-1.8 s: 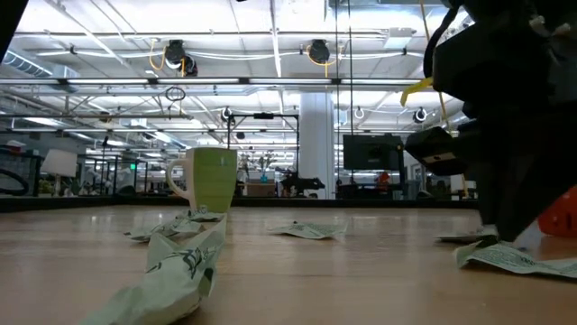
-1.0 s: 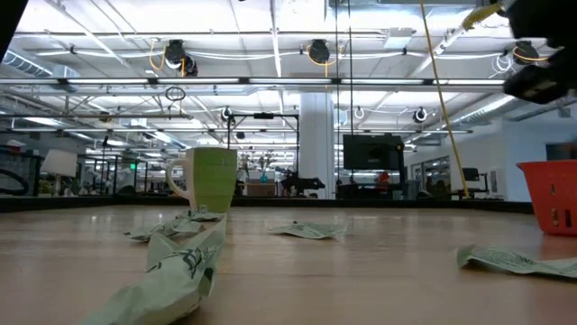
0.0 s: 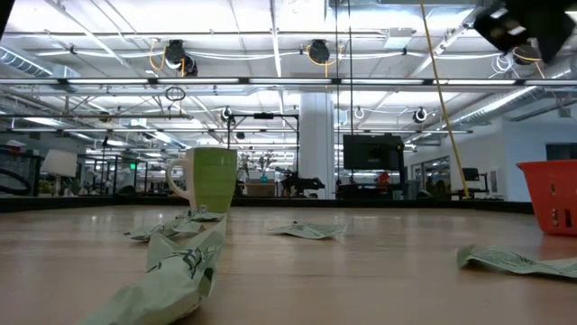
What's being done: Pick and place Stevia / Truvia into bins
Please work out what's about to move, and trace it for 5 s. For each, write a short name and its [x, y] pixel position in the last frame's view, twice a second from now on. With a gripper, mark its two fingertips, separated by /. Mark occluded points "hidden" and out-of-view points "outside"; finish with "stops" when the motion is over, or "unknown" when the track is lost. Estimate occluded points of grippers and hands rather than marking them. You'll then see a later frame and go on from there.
green sweetener packet: [202, 215] [202, 215] [202, 215] [202, 215] [209, 203] [281, 120] [382, 6] hidden hidden hidden hidden
robot's left gripper: outside outside [155, 140]/[160, 130] [196, 206]/[205, 201] [184, 222]/[186, 221] [247, 143]/[247, 143] [460, 17]/[461, 16] outside [496, 73]/[525, 43] outside outside
robot's right gripper: outside/[561, 75] outside outside/[342, 4] [344, 3]/[339, 24] outside/[337, 21] outside/[411, 4] outside outside/[574, 63] outside/[561, 44] outside [497, 183]/[435, 198]

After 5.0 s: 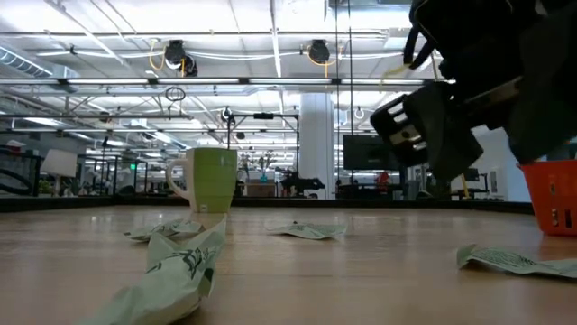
green sweetener packet: [518, 262] [516, 261] [512, 114] [556, 139] hidden hidden hidden hidden hidden hidden hidden
green sweetener packet: [309, 230] [309, 230] [309, 230] [309, 230] [309, 230] [309, 230] [309, 230] [319, 213] [332, 190] [485, 96] hidden
robot's right gripper: [497, 183]/[435, 198] [510, 322]/[444, 306] [482, 168]/[480, 169] [556, 135]/[551, 136] [550, 140]/[523, 146] outside [307, 137]/[287, 150] [287, 254]/[280, 248] [295, 235]/[295, 235] [456, 89]/[454, 91] outside

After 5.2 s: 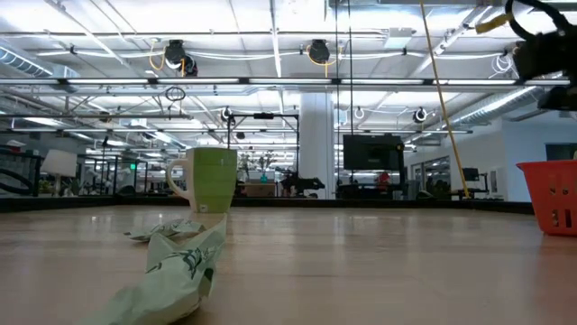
green sweetener packet: [168, 278] [168, 278] [168, 278] [168, 278] [168, 278] [151, 260] [197, 204] [322, 54] [503, 13] [536, 70] hidden
robot's left gripper: outside outside outside outside [232, 69]/[243, 30] [194, 292]/[207, 307] [208, 308]/[209, 309] [320, 125]/[320, 125] [504, 22]/[505, 21] [545, 91]/[547, 90] [564, 112]/outside
robot's right gripper: outside outside outside [453, 15]/[437, 47] [439, 8]/[426, 40] [449, 6]/[436, 41] outside/[453, 31] [510, 11]/[488, 52] outside outside outside

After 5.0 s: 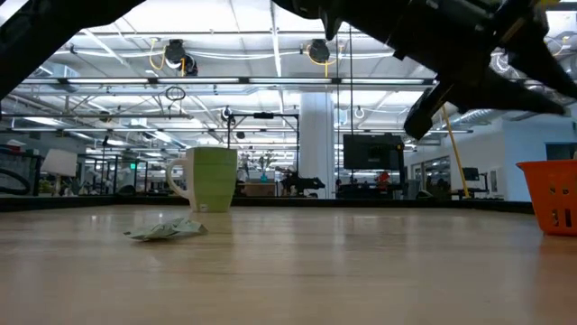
green sweetener packet: [166, 230] [166, 230] [166, 230] [166, 230] [162, 228] [142, 219] [247, 133] hidden hidden hidden hidden
robot's left gripper: [564, 112]/outside [453, 97]/[473, 77] outside outside outside outside outside outside outside outside outside
robot's right gripper: outside outside outside [207, 17]/[203, 45] [179, 240]/[178, 239] [207, 313]/[211, 300] [222, 222]/[223, 222] [410, 99]/[410, 99] [559, 133]/[549, 134] outside outside

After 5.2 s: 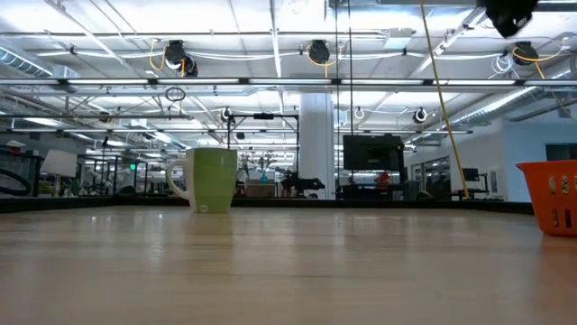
robot's left gripper: outside outside outside [132, 30]/[124, 15] [138, 66]/[132, 53] [138, 76]/[131, 64] stops
robot's right gripper: outside/[489, 13] outside outside outside/[491, 19] stops

